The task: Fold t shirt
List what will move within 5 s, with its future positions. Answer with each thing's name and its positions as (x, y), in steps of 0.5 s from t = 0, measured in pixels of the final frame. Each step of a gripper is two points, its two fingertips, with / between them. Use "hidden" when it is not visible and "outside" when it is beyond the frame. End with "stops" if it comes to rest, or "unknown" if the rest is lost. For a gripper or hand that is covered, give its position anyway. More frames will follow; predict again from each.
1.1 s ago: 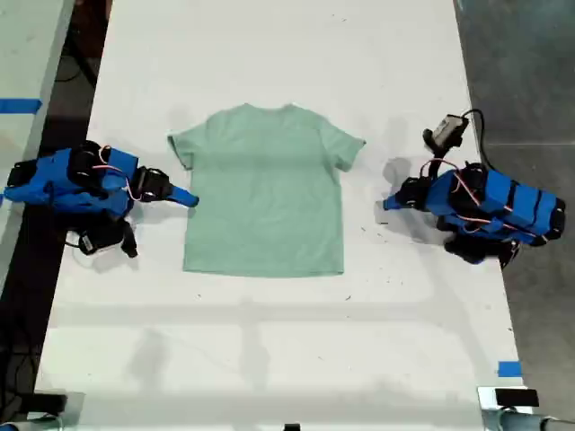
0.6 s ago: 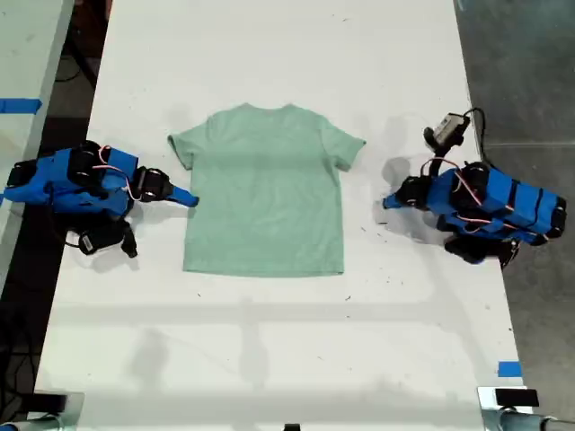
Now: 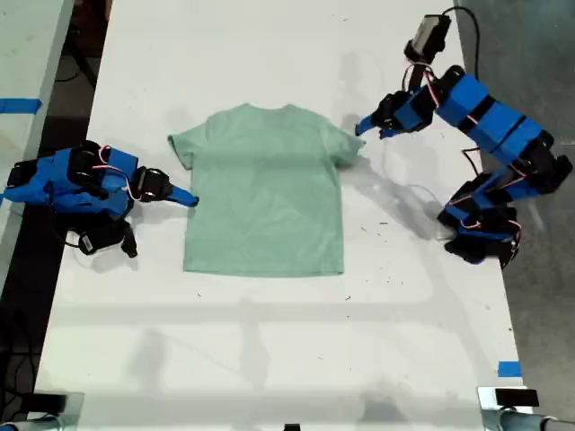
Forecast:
robot's right gripper: (379, 133)/(364, 129) (367, 147)/(353, 144) (354, 135)/(352, 135) (296, 161)/(294, 161) (307, 142)/(286, 144) (377, 187)/(376, 188) (388, 214)/(387, 214) stops

